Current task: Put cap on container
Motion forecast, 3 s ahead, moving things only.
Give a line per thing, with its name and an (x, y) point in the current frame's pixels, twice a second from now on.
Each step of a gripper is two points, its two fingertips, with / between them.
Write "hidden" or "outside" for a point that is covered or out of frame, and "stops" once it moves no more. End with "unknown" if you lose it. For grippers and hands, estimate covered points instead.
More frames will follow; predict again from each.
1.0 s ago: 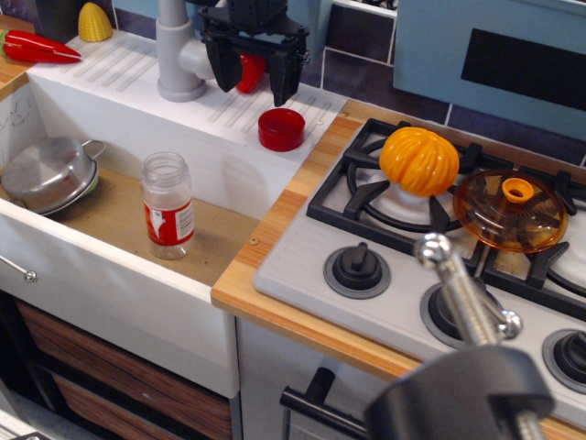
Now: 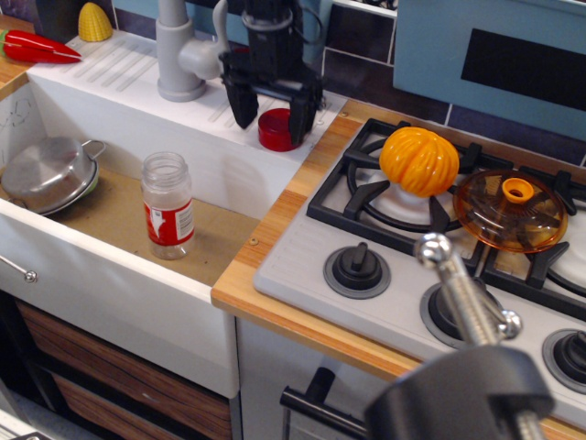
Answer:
red plastic cap: (281, 129) (280, 131) (277, 142) (242, 148) (207, 154) (173, 160) (163, 168)
black robot gripper: (244, 127)/(296, 143) (254, 137)/(304, 152) (255, 141)/(302, 159) (224, 146)/(266, 166) (192, 151)/(231, 173) (160, 157)/(195, 181) (148, 170)/(186, 198)

